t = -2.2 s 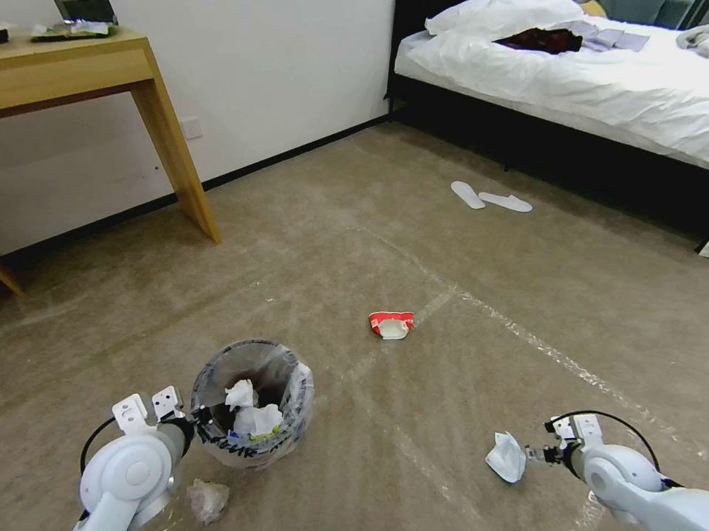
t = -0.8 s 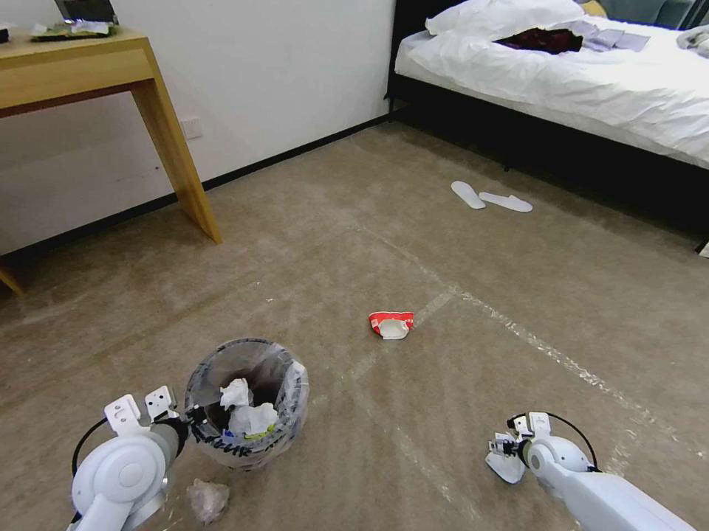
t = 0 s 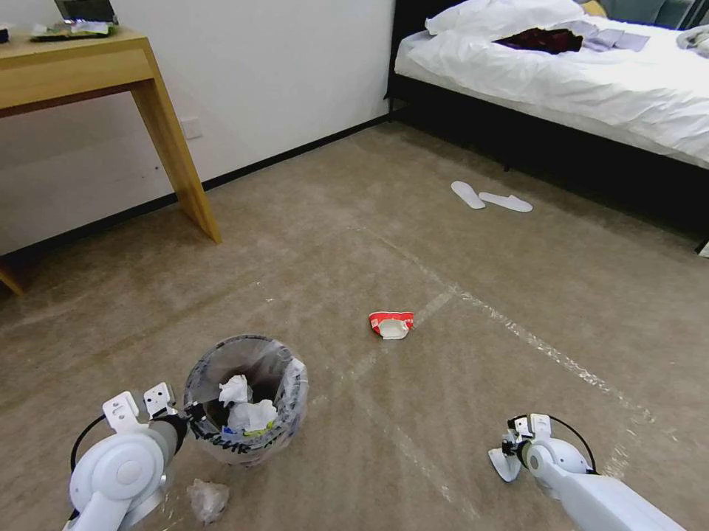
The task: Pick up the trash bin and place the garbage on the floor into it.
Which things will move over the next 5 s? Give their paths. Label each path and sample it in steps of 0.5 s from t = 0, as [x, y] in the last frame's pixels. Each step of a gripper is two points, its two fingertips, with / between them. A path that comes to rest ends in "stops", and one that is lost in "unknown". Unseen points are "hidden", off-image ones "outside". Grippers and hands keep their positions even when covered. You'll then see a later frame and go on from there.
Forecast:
trash bin with plastic liner: [246, 400] [247, 397] [254, 390] [256, 392] stops
light blue face mask: [507, 456] [498, 409] [501, 244] [446, 208] [345, 287] [298, 313] [284, 331] [271, 350] [267, 365] [262, 381] [258, 393]
robot's left gripper: [201, 407]/[201, 406] [202, 404]/[202, 403] [208, 398]/[208, 398] [210, 397]/[211, 396] stops
robot's right gripper: [514, 443]/[504, 442] [503, 414]/[503, 414] [503, 232]/[502, 232] [444, 180]/[444, 180] [338, 262]/[338, 263] [284, 296]/[284, 297] [270, 317]/[270, 317] [258, 335]/[258, 335] [243, 359]/[243, 359] [230, 345]/[228, 366] [235, 316]/[229, 365]

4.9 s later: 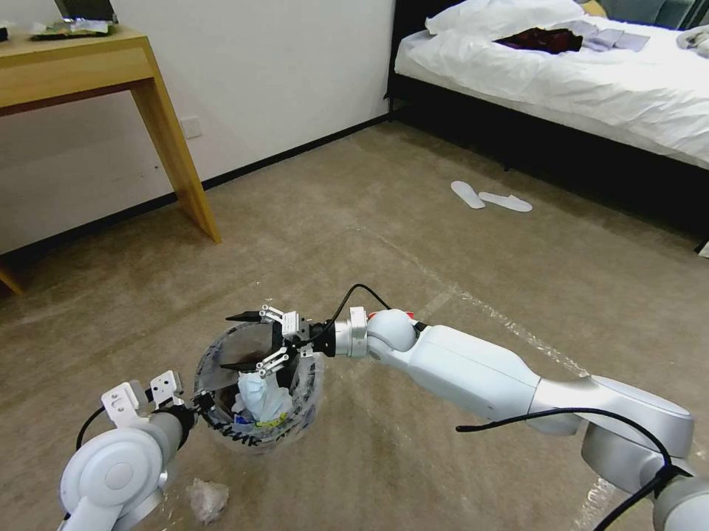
crushed red paper cup: [391, 325] [391, 325] [391, 325] [391, 325] [391, 325] [391, 325] [391, 327] [393, 338] [396, 355] [398, 378] [402, 413]
robot's right gripper: [232, 320]/[227, 363] [240, 309]/[233, 362] [353, 201]/[324, 238] [549, 224]/[497, 230] [625, 283]/[557, 282] [603, 311]/[538, 312] [577, 323]/[516, 326] [569, 325]/[510, 329] stops

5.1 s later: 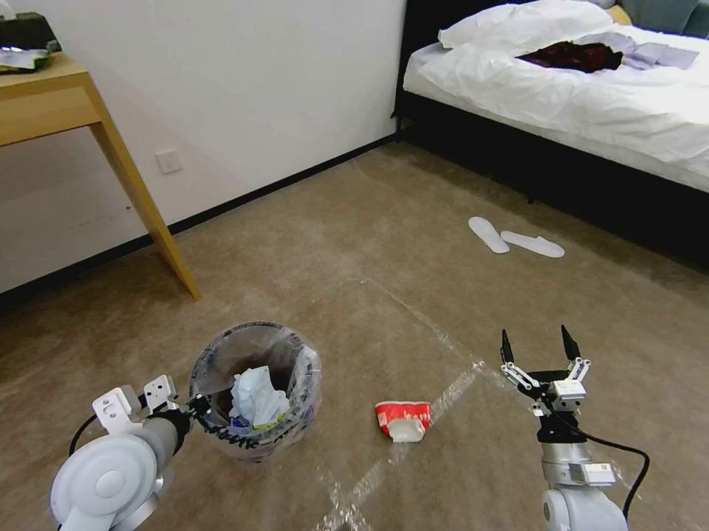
crushed red paper cup: [403, 420] [407, 458] [409, 487] [411, 494] stops
robot's right gripper: [565, 329]/[506, 333] [563, 330]/[504, 334] [559, 331]/[501, 335] [531, 332]/[489, 358] [498, 380]/[491, 426] [441, 412]/[462, 454] [425, 431]/[451, 471] [422, 444]/[446, 485] [417, 454]/[440, 499] [423, 461]/[441, 507] [425, 456]/[437, 501]

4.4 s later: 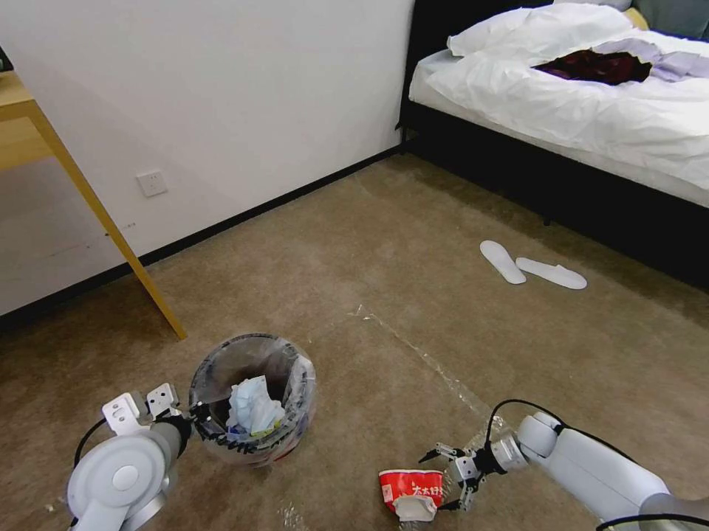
robot's right gripper: [422, 458]/[440, 505] [426, 458]/[440, 503] [420, 444]/[430, 487] [408, 437]/[415, 481] [395, 437]/[400, 481] [388, 450]/[392, 495] [392, 466]/[398, 512] [405, 477]/[410, 523] stops

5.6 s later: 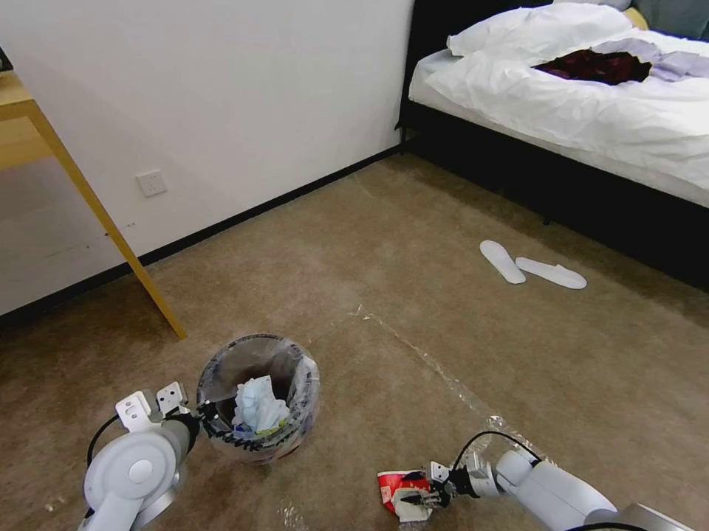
crushed red paper cup: [408, 496] [407, 472] [402, 445] [417, 340] [393, 303] [342, 298] [290, 292] [272, 309] [276, 340] [274, 371] [275, 379]
robot's right gripper: [406, 478]/[406, 498] [404, 473]/[404, 473] [399, 445]/[399, 445] [408, 342]/[408, 342] [434, 254]/[434, 254] [364, 188]/[364, 188] [283, 268]/[283, 268] [268, 314]/[268, 314] [275, 341]/[275, 341] [273, 375]/[273, 375] [275, 384]/[275, 384]

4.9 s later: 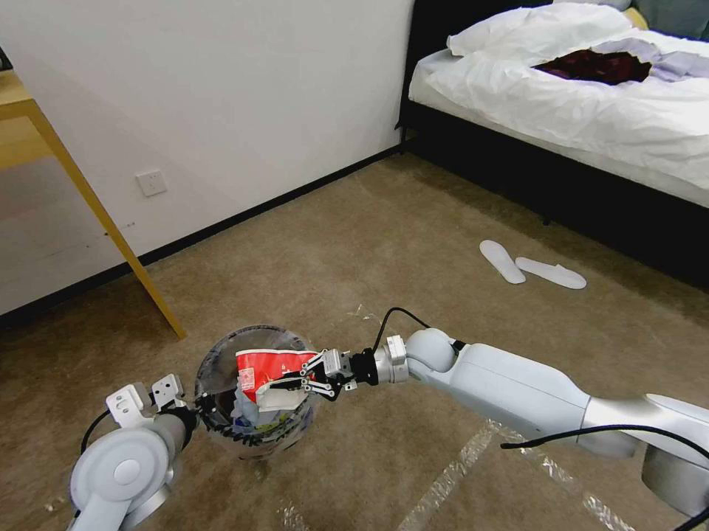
crushed red paper cup: [276, 379] [269, 377] [259, 375] [261, 392] [263, 395] [259, 392] [258, 393] stops
robot's right gripper: [276, 384]/[276, 384] [267, 385]/[267, 385] [253, 378]/[253, 378] [254, 344]/[254, 368] [261, 322]/[259, 372] [353, 182]/[323, 220] [502, 209]/[456, 222] [578, 270]/[521, 270] [582, 300]/[521, 301] [555, 306]/[498, 309] [550, 306]/[495, 310]

